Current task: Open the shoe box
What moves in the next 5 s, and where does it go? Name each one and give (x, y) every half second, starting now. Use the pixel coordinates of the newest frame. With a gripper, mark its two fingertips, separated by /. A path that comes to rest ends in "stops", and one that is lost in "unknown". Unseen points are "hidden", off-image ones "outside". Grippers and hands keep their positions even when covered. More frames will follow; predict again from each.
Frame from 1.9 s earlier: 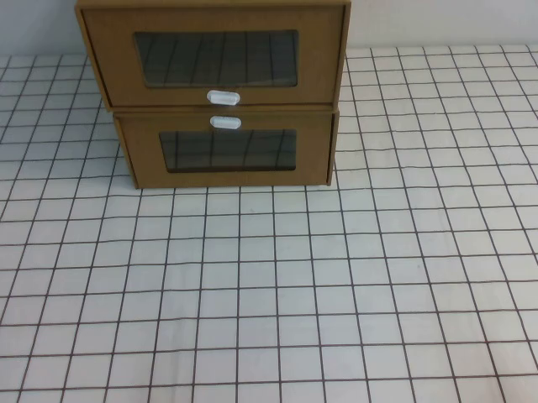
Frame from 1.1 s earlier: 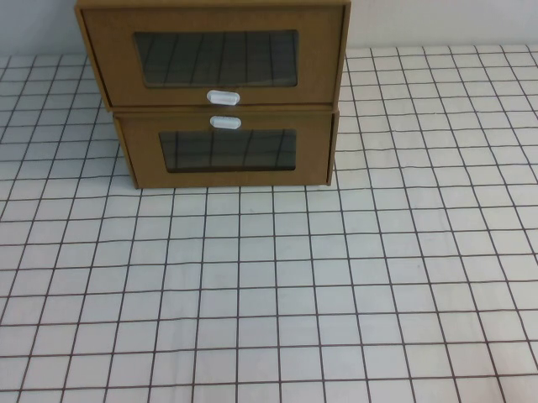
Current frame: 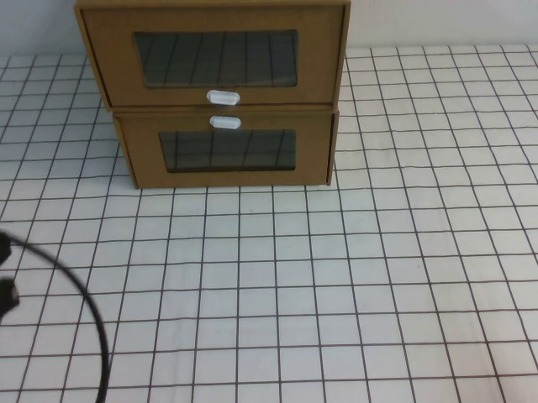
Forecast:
right gripper: outside outside outside outside outside outside (455, 217)/(462, 223) (305, 193)/(327, 168) (238, 166)/(265, 132) (227, 139)/(250, 108) (221, 129)/(242, 103)

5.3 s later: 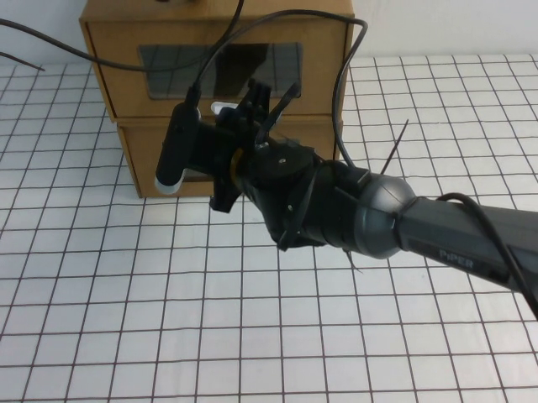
brown cardboard shoe box drawer: (219, 65) (219, 65) (219, 65) (219, 65) (219, 65) (219, 65) (221, 70) (222, 92) (223, 114) (224, 137) (224, 137)
right gripper: (219, 131)/(240, 107) (217, 124)/(236, 103) (217, 117)/(237, 98) (217, 118)/(236, 100) (218, 120)/(235, 103) (219, 118)/(232, 104) (222, 117)/(230, 109) (227, 165)/(237, 156) (232, 212)/(244, 203) (237, 260)/(250, 249) (292, 261)/(319, 217)

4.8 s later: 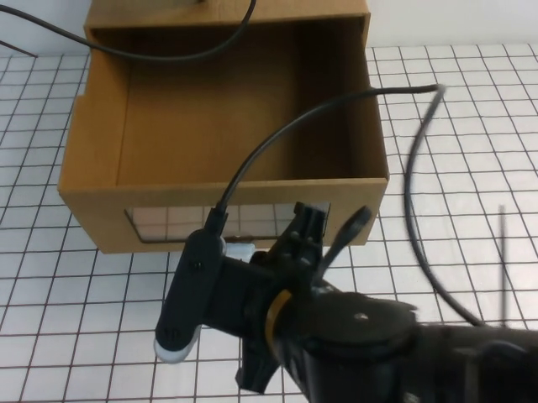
right gripper: (240, 281)/(263, 256) (370, 231)/(402, 160) (534, 141)/(531, 118) outside outside outside outside outside outside outside outside

